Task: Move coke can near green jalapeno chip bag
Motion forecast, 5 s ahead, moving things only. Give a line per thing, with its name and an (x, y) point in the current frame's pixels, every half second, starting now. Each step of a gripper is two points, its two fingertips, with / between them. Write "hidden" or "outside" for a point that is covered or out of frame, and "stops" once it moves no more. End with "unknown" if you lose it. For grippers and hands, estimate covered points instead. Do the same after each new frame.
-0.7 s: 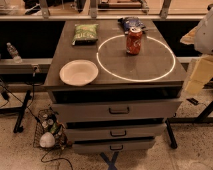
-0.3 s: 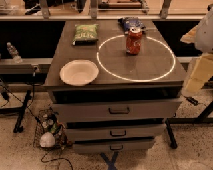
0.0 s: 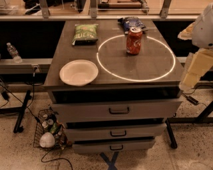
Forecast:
red coke can: (134, 41) (134, 41) (134, 41) (134, 41) (134, 41) (133, 41) (131, 41) (131, 39) (126, 37) (118, 32) (111, 30)
robot gripper with yellow fingers: (183, 88)/(179, 36) (175, 70)/(173, 29) (162, 61)/(163, 27) (147, 55)/(151, 29) (132, 50)/(139, 31) (126, 46)/(132, 30) (123, 38)/(127, 30) (124, 36)/(128, 27) (119, 34)/(123, 25) (111, 29)/(115, 21) (104, 27)/(108, 18)

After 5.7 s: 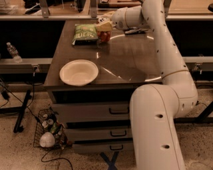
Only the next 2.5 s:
red coke can: (104, 30) (102, 31) (101, 31) (100, 32) stops
robot gripper with yellow fingers: (96, 28)/(100, 20) (95, 29)/(99, 20) (93, 29)/(97, 21) (95, 33)/(106, 15) (105, 29)/(122, 7) (125, 11)/(139, 2)

